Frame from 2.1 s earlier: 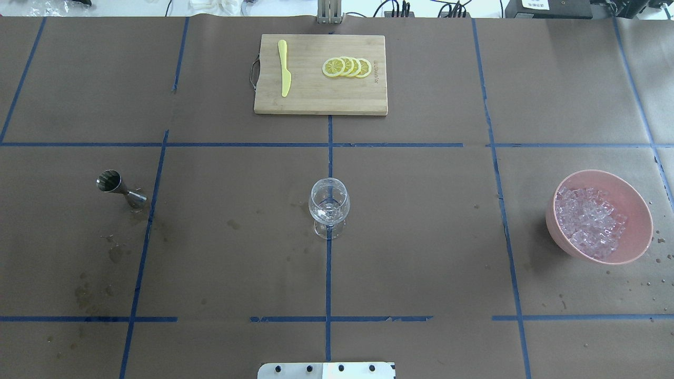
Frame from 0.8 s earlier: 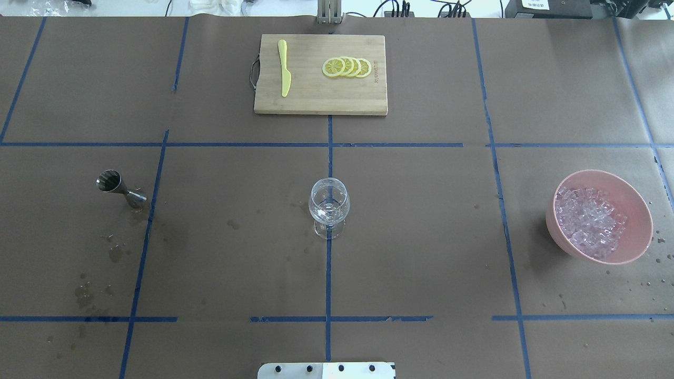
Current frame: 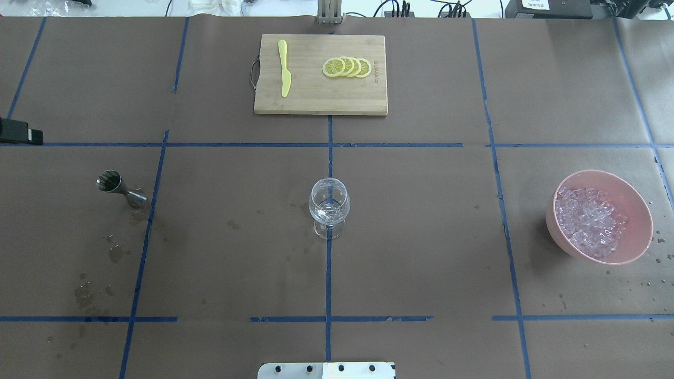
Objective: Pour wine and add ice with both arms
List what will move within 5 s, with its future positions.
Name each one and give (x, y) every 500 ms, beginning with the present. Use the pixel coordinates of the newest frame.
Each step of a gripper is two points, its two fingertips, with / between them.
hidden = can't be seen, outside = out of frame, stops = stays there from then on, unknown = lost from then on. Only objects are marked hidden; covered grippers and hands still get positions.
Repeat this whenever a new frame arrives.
robot's left gripper: outside/(40, 141) (34, 194)/(80, 189) (65, 221)/(111, 217) (74, 219)/(119, 217) (95, 212)/(138, 210) (105, 209)/(147, 207) (103, 199)/(145, 195) (104, 191)/(145, 186) (108, 186)/(143, 183) (112, 184)/(139, 181) (121, 184)/(138, 182)

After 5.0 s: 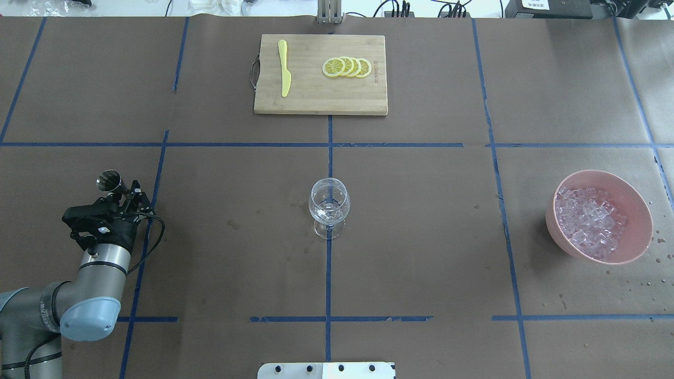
steel jigger: (122, 189) (123, 181) (121, 159) (128, 146) (147, 130) (168, 120) (187, 117) (224, 133) (254, 155) (268, 173) (280, 181)
robot's left gripper: (121, 184)/(138, 182) (123, 176)/(132, 175) (123, 153)/(132, 152) (131, 137)/(141, 137) (149, 120)/(159, 122) (170, 110)/(181, 112) (190, 111)/(202, 114) (225, 120)/(236, 124) (254, 149)/(265, 153) (261, 166)/(271, 171) (276, 170)/(286, 176)
robot's right gripper: outside outside outside (669, 117)/outside (652, 124)/outside (649, 125)/outside (646, 125)/outside (646, 123)/outside (648, 120)/outside (643, 121)/outside (642, 121)/outside

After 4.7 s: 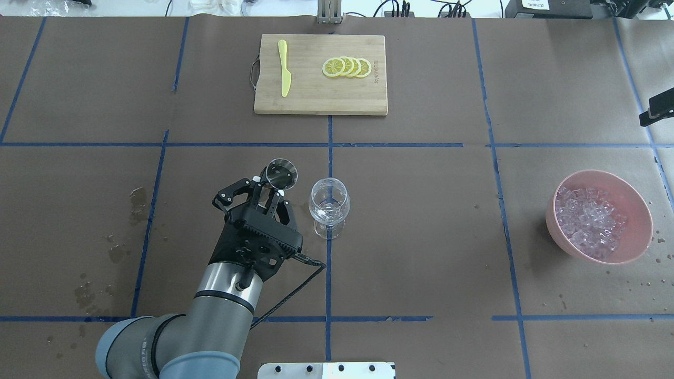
steel jigger: (275, 180) (285, 183) (286, 182) (284, 181) (285, 180) (285, 179) (285, 177) (285, 176) (284, 174) (270, 162) (232, 160)
robot's left gripper: (267, 169)/(278, 174) (279, 169)/(288, 176) (279, 167)/(286, 175) (278, 165)/(283, 173) (281, 163)/(284, 171) (281, 161)/(284, 168) (282, 159)/(284, 166) (282, 158)/(284, 165) (282, 156)/(283, 163) (270, 142)/(273, 150) (227, 142)/(231, 149)

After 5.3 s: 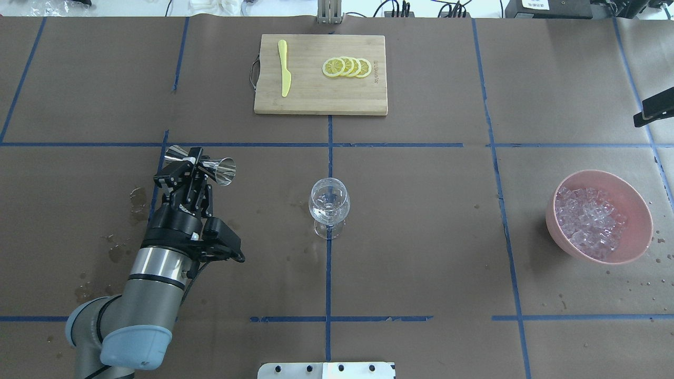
steel jigger: (201, 164) (171, 173) (142, 182) (115, 189) (101, 189) (86, 189) (81, 189) (81, 189) (81, 189) (81, 188) (90, 191)
clear ice cube: (592, 216) (592, 216) (592, 216) (592, 216) (592, 216) (592, 216) (592, 216) (592, 216) (592, 216) (590, 208) (587, 196)
robot's left gripper: (197, 148)/(203, 154) (162, 159)/(170, 165) (150, 172)/(160, 177) (112, 175)/(123, 180) (88, 175)/(99, 180) (84, 175)/(95, 180) (83, 175)/(94, 180) (82, 175)/(94, 179) (82, 175)/(94, 179) (84, 175)/(95, 179) (86, 180)/(97, 184)
robot's right gripper: (636, 122)/outside (634, 124)/outside (631, 134)/outside (619, 160)/(665, 159) (602, 192)/(645, 187) (588, 210)/(626, 204) (584, 214)/(617, 208) (586, 215)/(610, 210) (591, 214)/(602, 212) (588, 208)/(599, 205) (588, 195)/(600, 193)

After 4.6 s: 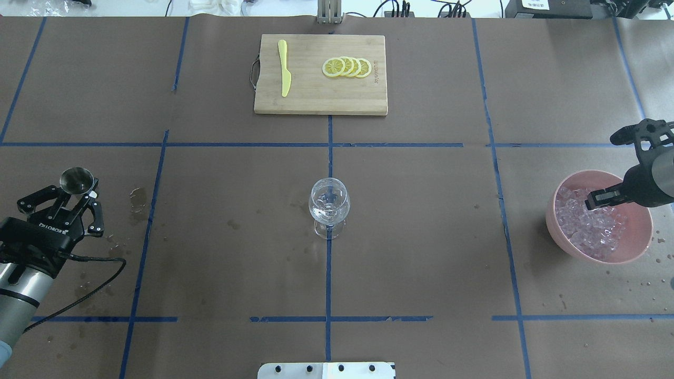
steel jigger: (81, 187) (92, 192) (104, 196) (111, 198) (115, 200) (119, 203) (123, 205) stops
clear ice cube: (590, 206) (587, 194) (584, 181) (580, 173) (576, 169) (573, 166) (572, 165) (572, 165) (541, 163) (500, 159) (454, 160)
robot's left gripper: (84, 175)/(96, 179) (87, 182)/(97, 186) (106, 188)/(116, 190) (119, 190)/(128, 191) (121, 193)/(130, 194) (124, 195)/(133, 196) (127, 196)/(138, 198) (111, 198)/(148, 203) (110, 205)/(149, 213) (108, 217)/(145, 227) (90, 236)/(125, 247)
robot's right gripper: (588, 205)/(599, 203) (589, 192)/(601, 190) (582, 176)/(594, 175) (578, 170)/(590, 169) (571, 164)/(583, 164) (568, 162)/(580, 162) (567, 161)/(579, 161) (567, 161)/(579, 161) (556, 155)/(568, 156) (503, 146)/(514, 149) (441, 152)/(453, 155)

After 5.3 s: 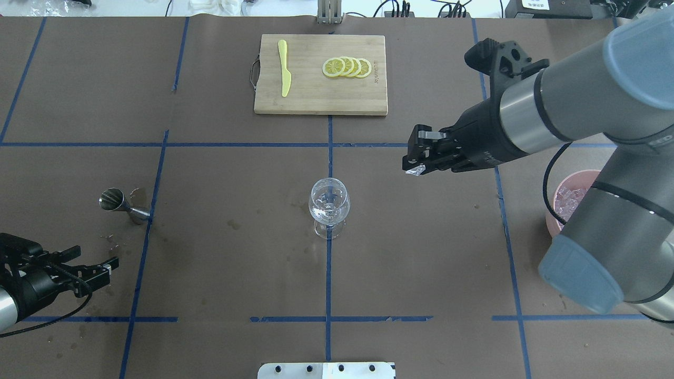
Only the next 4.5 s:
clear ice cube: (415, 169) (357, 192) (334, 193) (328, 192) (329, 203) stops
robot's left gripper: (83, 250)/(119, 260) (91, 267)/(130, 275) (89, 268)/(129, 276) (83, 268)/(126, 276) (69, 264)/(114, 269) (38, 212)/(89, 221) (12, 130)/(63, 142) outside/(16, 92) outside outside
robot's right gripper: (403, 164)/(416, 168) (348, 189)/(361, 192) (325, 188)/(339, 190) (321, 185)/(335, 188) (309, 179)/(348, 185) (322, 161)/(370, 170) (374, 124)/(422, 129) (459, 104)/(504, 98) (554, 95)/(595, 81) (658, 96)/outside

